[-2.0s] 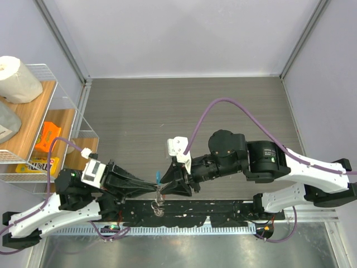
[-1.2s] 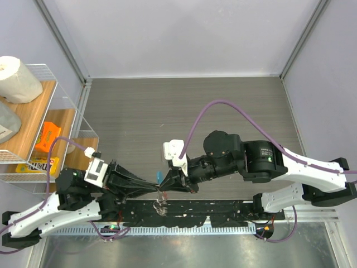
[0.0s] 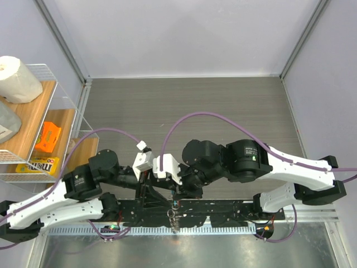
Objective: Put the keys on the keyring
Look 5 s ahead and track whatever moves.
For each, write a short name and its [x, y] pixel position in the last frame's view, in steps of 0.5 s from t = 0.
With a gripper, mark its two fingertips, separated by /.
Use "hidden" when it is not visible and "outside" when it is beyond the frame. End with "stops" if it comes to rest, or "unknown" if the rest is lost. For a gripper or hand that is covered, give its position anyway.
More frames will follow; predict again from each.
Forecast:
metal keyring holder with blue handle: [175, 213] [174, 211] [170, 207] [169, 205] [170, 205] [169, 204] [165, 201] [161, 201] [160, 203] [160, 204] [160, 198]
key with red tag: [178, 204] [177, 205] [176, 205] [175, 206] [176, 205] [175, 203] [170, 203] [166, 202] [164, 203] [165, 204] [164, 196]
robot's left gripper: [173, 189]/[171, 204] [170, 193]/[168, 202] [165, 190]/[164, 202] [164, 194]/[163, 199] [163, 196]/[162, 200] [158, 197]/[157, 203] [158, 197]/[157, 202] [158, 197]/[157, 202] [158, 199]/[158, 201] [160, 200]/[160, 200] [159, 194]/[159, 194]
robot's right gripper: [175, 198]/[175, 197] [173, 199]/[172, 198] [173, 199]/[173, 199] [172, 200]/[171, 199] [172, 200]/[172, 199] [171, 196]/[171, 196] [166, 196]/[166, 195] [161, 194]/[161, 194] [159, 197]/[159, 197] [161, 199]/[161, 198] [163, 200]/[162, 188]

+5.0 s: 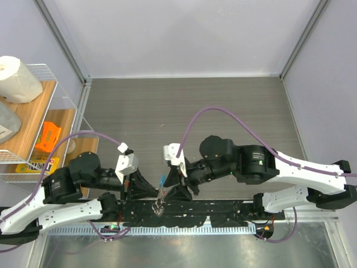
metal keyring holder with blue handle: [160, 197] [161, 196] [164, 195] [165, 194] [165, 193] [164, 197] [165, 205] [168, 205] [163, 206] [159, 207] [156, 207]
key with red tag: [163, 195] [163, 195] [163, 194] [165, 194] [168, 195] [170, 198] [175, 203] [177, 204] [177, 206] [172, 207] [169, 207]
robot's left gripper: [159, 193]/[159, 193] [158, 191]/[158, 191] [159, 189]/[159, 189] [158, 187]/[158, 187] [159, 186]/[159, 186] [161, 183]/[160, 189] [166, 192]/[164, 201] [160, 196]/[158, 204] [157, 200]/[157, 204] [154, 203]/[153, 205] [151, 205]/[150, 207]
robot's right gripper: [165, 199]/[164, 186] [165, 192]/[165, 182] [162, 190]/[162, 181] [159, 188]/[159, 183] [158, 187]/[158, 186] [160, 187]/[160, 187] [164, 195]/[164, 195] [167, 198]/[167, 197] [166, 199]/[166, 199] [162, 199]/[161, 198] [158, 200]/[158, 199]

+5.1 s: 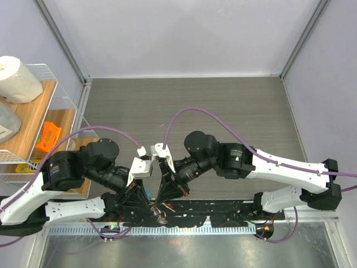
metal keyring holder with blue handle: [156, 208] [155, 208] [150, 209] [148, 209] [148, 209] [154, 209] [165, 206] [165, 197] [164, 194] stops
key with red tag: [168, 207] [166, 208] [162, 207] [160, 206] [160, 206] [166, 206] [176, 205] [178, 199] [176, 195] [175, 193] [173, 193]
robot's left gripper: [149, 205]/[148, 207] [146, 205]/[146, 208] [146, 205]/[145, 208] [143, 206]/[143, 209] [143, 206]/[142, 208] [148, 197]/[147, 204] [156, 189]/[154, 199] [160, 180]/[159, 190] [163, 178]/[162, 187] [163, 177]/[162, 185] [163, 176]/[161, 184]
robot's right gripper: [157, 201]/[157, 201] [155, 202]/[155, 202] [151, 202]/[151, 202] [148, 201]/[148, 201] [148, 201]/[148, 200] [156, 204]/[156, 204] [166, 198]/[166, 198] [168, 190]/[168, 190] [167, 186]/[167, 186] [166, 184]/[166, 184] [164, 183]/[164, 182]

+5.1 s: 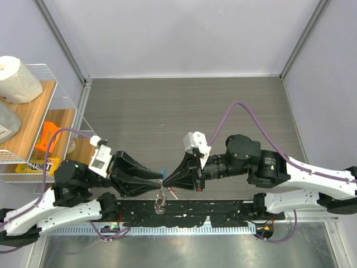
metal keyring holder with blue handle: [161, 193] [161, 190] [160, 189] [159, 192] [160, 189] [158, 188] [159, 186] [159, 185] [157, 184] [154, 181] [150, 181]
key with red tag: [172, 193] [170, 192] [170, 193] [170, 193] [169, 192] [168, 190] [167, 189] [166, 188] [164, 187] [159, 179] [154, 176]
robot's left gripper: [162, 176]/[161, 183] [162, 176]/[161, 181] [161, 174]/[160, 180] [160, 173]/[159, 179] [160, 173]/[159, 178] [159, 174]/[159, 177] [159, 173]/[159, 176] [159, 174]/[159, 174] [158, 171]/[158, 171] [149, 168]/[149, 168] [146, 166]/[146, 166]
robot's right gripper: [163, 183]/[163, 183] [161, 182]/[161, 182] [161, 183]/[161, 182] [161, 183]/[161, 182] [161, 182]/[161, 181] [160, 180]/[160, 179] [159, 178]/[159, 178] [157, 178]/[157, 178] [158, 177]/[158, 175] [173, 174]/[173, 158] [161, 170]/[161, 158]

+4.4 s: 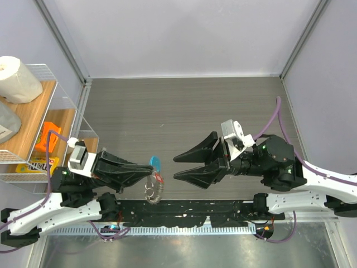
metal keyring holder with blue handle: [155, 181] [150, 181] [150, 181] [149, 181] [146, 182] [146, 181] [146, 180] stops
key with red tag: [160, 179] [154, 176] [151, 178] [149, 179] [146, 182] [146, 182] [145, 182] [144, 182] [143, 181] [144, 179] [148, 178]
robot's left gripper: [151, 168]/[151, 168] [146, 166]/[146, 166] [145, 167]/[145, 167] [142, 167]/[142, 167] [141, 168]/[141, 168] [140, 168]/[140, 168] [139, 166]/[139, 166] [140, 166]/[140, 166] [139, 167]/[139, 167] [141, 165]/[140, 167] [138, 165]/[137, 171]
robot's right gripper: [174, 174]/[173, 159] [161, 170]/[161, 158] [152, 172]/[152, 161] [149, 172]/[149, 171] [145, 176]/[145, 175] [149, 179]/[148, 172] [147, 176]/[147, 167] [143, 176]/[143, 168] [140, 174]/[139, 170] [142, 173]/[142, 172] [141, 169]/[141, 168]

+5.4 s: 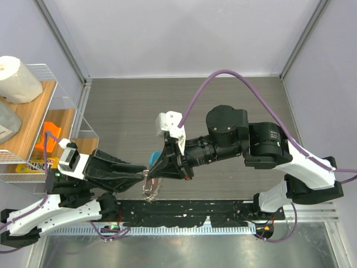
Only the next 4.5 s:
metal keyring holder with blue handle: [153, 177] [154, 180] [150, 189] [152, 181] [150, 187] [149, 187] [150, 185] [152, 182] [148, 185] [148, 180]
robot's left gripper: [144, 168]/[142, 174] [139, 166]/[138, 173] [145, 163]/[144, 169] [150, 168]/[149, 172] [150, 170]/[149, 172] [148, 170]/[148, 172] [147, 170]/[147, 170] [149, 170]/[149, 170] [144, 169]/[144, 169] [142, 167]/[142, 167]
robot's right gripper: [149, 175]/[149, 174] [153, 180]/[153, 179] [152, 175]/[152, 174] [150, 175]/[150, 174] [150, 175]/[150, 174] [149, 174]/[149, 173] [149, 175]/[149, 174] [157, 182]/[158, 169] [156, 176]/[157, 166] [150, 177]/[150, 169]

